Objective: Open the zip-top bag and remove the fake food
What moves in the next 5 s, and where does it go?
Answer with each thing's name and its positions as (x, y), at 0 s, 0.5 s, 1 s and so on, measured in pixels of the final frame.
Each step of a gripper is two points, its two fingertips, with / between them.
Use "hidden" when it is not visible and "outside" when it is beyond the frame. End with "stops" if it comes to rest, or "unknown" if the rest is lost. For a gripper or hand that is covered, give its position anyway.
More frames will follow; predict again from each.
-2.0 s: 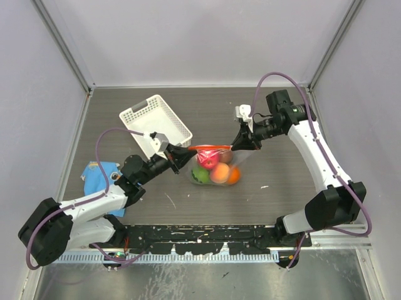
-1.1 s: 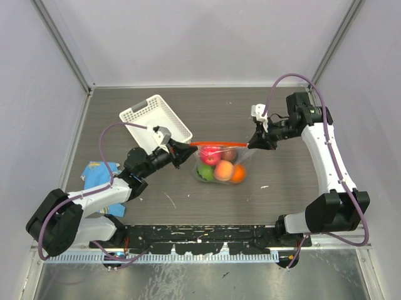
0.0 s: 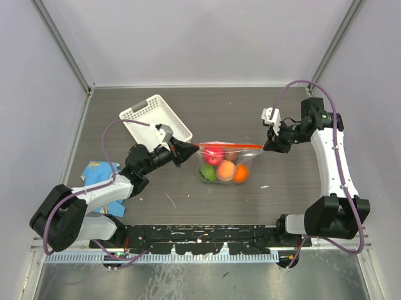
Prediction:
clear zip-top bag with orange zipper: (227, 162) (227, 163) (228, 164) (228, 165) (228, 165) (228, 165) (228, 166) (230, 162) (242, 152) (247, 144) (240, 146)
red apple: (213, 155) (214, 156) (216, 159) (217, 160) (217, 160) (217, 161) (216, 161) (218, 157) (227, 150) (234, 144) (226, 147)
orange fruit: (240, 173) (240, 173) (241, 174) (241, 174) (241, 174) (241, 174) (241, 175) (242, 176) (251, 166) (257, 149) (257, 152)
peach: (226, 171) (226, 171) (227, 173) (228, 174) (228, 174) (228, 174) (228, 175) (229, 173) (237, 163) (245, 149) (236, 153)
brown round fruit: (231, 154) (231, 154) (231, 156) (231, 157) (231, 157) (232, 157) (232, 157) (233, 156) (247, 152) (253, 146) (249, 152)
yellow lemon: hidden hidden (210, 156) (210, 157) (210, 157) (210, 157) (210, 157) (213, 154) (232, 143) (237, 133) (230, 134)
robot's left gripper: (198, 146)/(198, 146) (199, 146)/(199, 147) (201, 150)/(202, 150) (202, 151)/(202, 151) (202, 151)/(202, 151) (202, 151)/(202, 151) (202, 151)/(202, 151) (201, 145)/(203, 148) (192, 130)/(202, 139) (195, 143)/(203, 143) (203, 155)/(214, 153)
robot's right gripper: (265, 147)/(265, 146) (265, 153)/(268, 140) (237, 149)/(239, 130) (220, 148)/(222, 136) (219, 146)/(221, 137) (218, 149)/(220, 140) (221, 152)/(222, 146) (226, 146)/(226, 146) (251, 119)/(251, 119) (241, 133)/(241, 133) (231, 130)/(231, 130)

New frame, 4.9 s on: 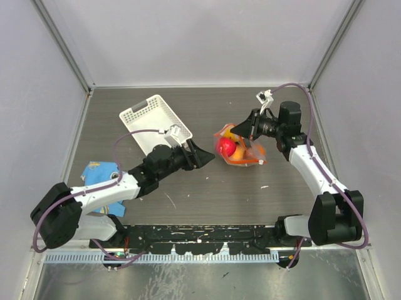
red apple: (226, 147) (226, 147) (224, 145) (221, 143) (219, 142) (219, 143) stops
orange fruit: (257, 152) (256, 152) (255, 155) (254, 158) stops
brown round fruit: (249, 152) (249, 152) (245, 154) (242, 157) (239, 160) stops
robot's left gripper: (203, 156)/(213, 154) (209, 148)/(221, 144) (215, 144)/(220, 143) (211, 133)/(211, 132) (207, 138)/(210, 137) (193, 139)/(204, 136) (207, 150)/(222, 158) (203, 147)/(219, 159) (209, 148)/(222, 163) (214, 144)/(225, 157) (213, 140)/(226, 156)
robot's right gripper: (232, 130)/(232, 130) (230, 130)/(230, 130) (229, 131)/(229, 131) (229, 132)/(229, 132) (229, 133)/(229, 133) (226, 134)/(226, 134) (226, 135)/(226, 135) stops

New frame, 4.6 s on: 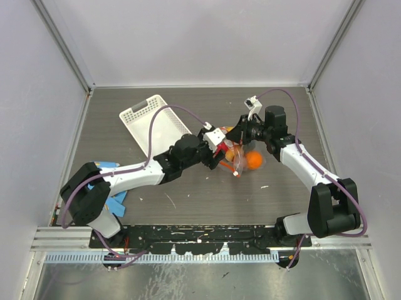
robot's left gripper: (215, 143)/(225, 156) (213, 138)/(227, 154) (214, 136)/(225, 148) (213, 135)/(225, 149) (212, 134)/(225, 151) (214, 135)/(224, 149) (210, 142)/(220, 156) (208, 141)/(219, 153) (209, 145)/(218, 155) (209, 140)/(224, 154) (211, 141)/(226, 156)
robot's right gripper: (225, 136)/(225, 136) (223, 138)/(223, 138) (221, 140)/(221, 140) (220, 140)/(220, 140) (221, 141)/(221, 141) (221, 141)/(221, 141) (221, 139)/(221, 139) (220, 142)/(220, 142) stops

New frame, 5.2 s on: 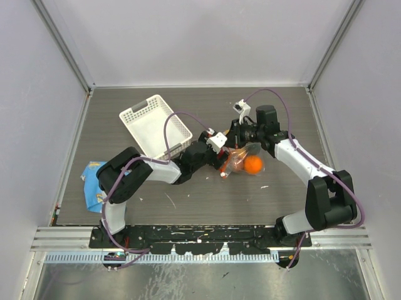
red apple: (220, 151) (218, 152) (214, 151) (208, 150) (202, 150) (195, 150) (187, 148) (178, 142) (168, 135) (159, 128) (155, 129)
robot's left gripper: (212, 142)/(226, 155) (212, 144)/(224, 156) (209, 143)/(222, 155) (201, 146)/(215, 155) (195, 149)/(208, 156) (187, 148)/(201, 155) (180, 147)/(194, 153) (169, 142)/(183, 146) (160, 134)/(173, 135) (153, 129)/(164, 127) (148, 131)/(161, 124)

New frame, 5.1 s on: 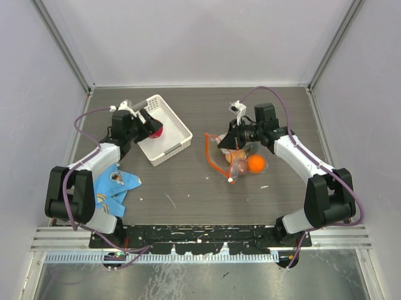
red apple: (154, 129) (158, 134) (156, 137) (151, 138) stops
green fake vegetable: (251, 148) (251, 148) (251, 148) (251, 148) (251, 148) (251, 148) (251, 148) (250, 148) (250, 148) (246, 146) (240, 142)
robot's left gripper: (148, 133)/(160, 125) (142, 129)/(157, 118) (150, 133)/(163, 124) (170, 139)/(181, 137) (182, 150)/(194, 153) (192, 157)/(205, 164) (196, 160)/(210, 170) (201, 163)/(214, 176) (211, 161)/(221, 172) (218, 159)/(227, 168) (219, 158)/(228, 169)
robot's right gripper: (219, 146)/(219, 146) (219, 145)/(219, 145) (219, 145)/(219, 145) (219, 145)/(219, 145) (219, 146)/(219, 146) (218, 146)/(218, 146) (218, 147)/(218, 147) (218, 147)/(218, 147) (218, 147)/(218, 147) (218, 149)/(220, 146) (233, 144)/(239, 134)

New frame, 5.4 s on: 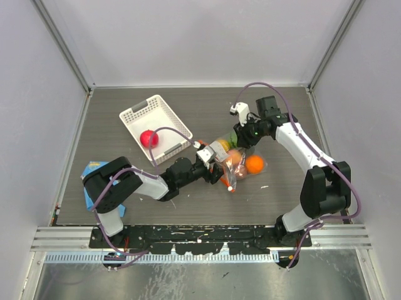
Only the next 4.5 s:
clear zip-top bag with orange zipper: (234, 159) (234, 159) (234, 159) (236, 162) (237, 164) (238, 165) (240, 168) (243, 172) (244, 174) (246, 169)
orange fruit: (254, 164) (254, 164) (254, 164) (257, 167) (259, 169) (259, 170) (261, 172) (262, 174) (264, 175) (266, 172)
peach: (233, 158) (233, 158) (232, 159) (235, 161) (235, 162) (236, 163) (236, 166) (236, 171) stops
green fake vegetable: (236, 140) (236, 140) (236, 140) (239, 143) (239, 144) (241, 146) (247, 152) (251, 156) (251, 156) (246, 144)
brown round fruit: (239, 171) (239, 172) (239, 172) (241, 175) (242, 176) (243, 177) (244, 180) (247, 183) (248, 185) (250, 182)
yellow lemon: (222, 146) (221, 146) (221, 146) (224, 148) (225, 149) (225, 150) (226, 153) (227, 157) stops
robot's left gripper: (219, 159)/(227, 170) (217, 162)/(226, 172) (217, 162)/(226, 172) (216, 162)/(225, 172) (216, 162)/(225, 172) (217, 164)/(226, 174) (219, 164)/(227, 174) (222, 165)/(232, 176) (221, 169)/(231, 180) (222, 169)/(231, 181)
robot's right gripper: (238, 146)/(241, 141) (239, 145)/(243, 141) (240, 145)/(243, 142) (241, 147)/(243, 145) (242, 148)/(243, 147) (240, 146)/(242, 143) (241, 154)/(243, 152) (238, 161)/(238, 160) (238, 157)/(239, 151) (246, 174)/(244, 165)

